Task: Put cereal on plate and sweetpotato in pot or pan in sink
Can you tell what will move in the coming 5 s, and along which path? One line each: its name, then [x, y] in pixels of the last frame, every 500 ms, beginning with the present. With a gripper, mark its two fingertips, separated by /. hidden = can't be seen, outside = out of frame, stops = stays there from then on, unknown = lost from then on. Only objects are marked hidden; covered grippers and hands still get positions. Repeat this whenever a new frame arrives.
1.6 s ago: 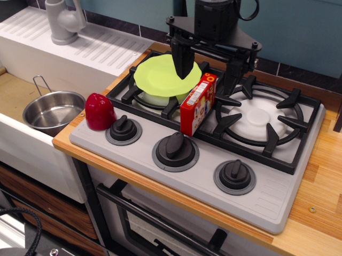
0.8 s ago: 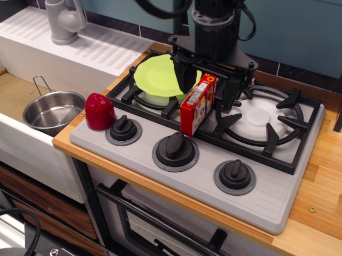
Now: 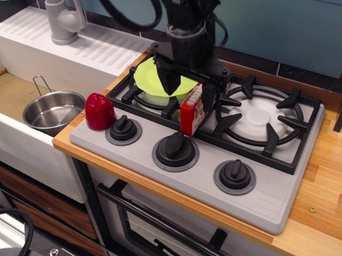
red cereal box: [198, 105] [199, 105] [199, 106] [201, 103] [207, 84] [185, 55] [168, 47] [158, 50] [157, 61] [156, 73] [156, 75]
black robot gripper: [170, 94]/[207, 111] [175, 104]/[206, 117] [179, 113]/[205, 124] [185, 116]/[206, 124] [192, 95]/[214, 104] [167, 66]/[187, 74] [149, 59]/[169, 67] [140, 63]/[158, 71] [139, 71]/[161, 81] [139, 75]/[169, 90] [133, 64]/[167, 80]

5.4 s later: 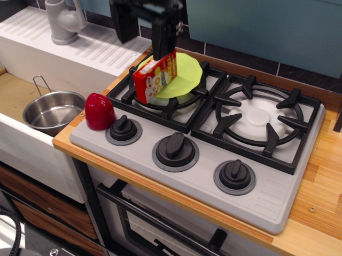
dark red toy sweet potato: [100, 112] [100, 112] [100, 112] [100, 112] [100, 112] [100, 112] [100, 112] [100, 112] [100, 112] [97, 110] [85, 98]
black robot gripper: [125, 43]/[160, 60] [129, 41]/[163, 59] [123, 45]/[156, 63] [67, 60]/[97, 80] [49, 75]/[80, 94] [57, 89]/[91, 106] [67, 94]/[100, 111] [77, 99]/[108, 116] [81, 105]/[111, 121] [85, 108]/[110, 122] [76, 97]/[98, 110]

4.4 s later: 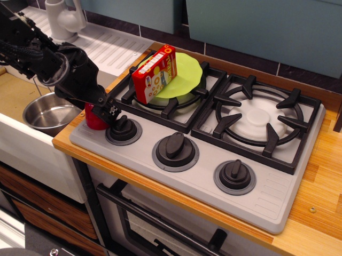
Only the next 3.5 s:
dark red toy sweet potato: [99, 112] [88, 100] [76, 88] [64, 77] [53, 74] [49, 77] [52, 85] [53, 101]
black robot gripper: [87, 110]/[112, 125] [78, 99]/[100, 112] [68, 89]/[88, 99] [59, 78]/[76, 87] [50, 77]/[63, 85] [48, 79]/[58, 87] [50, 88]/[60, 96] [51, 104]/[61, 112]

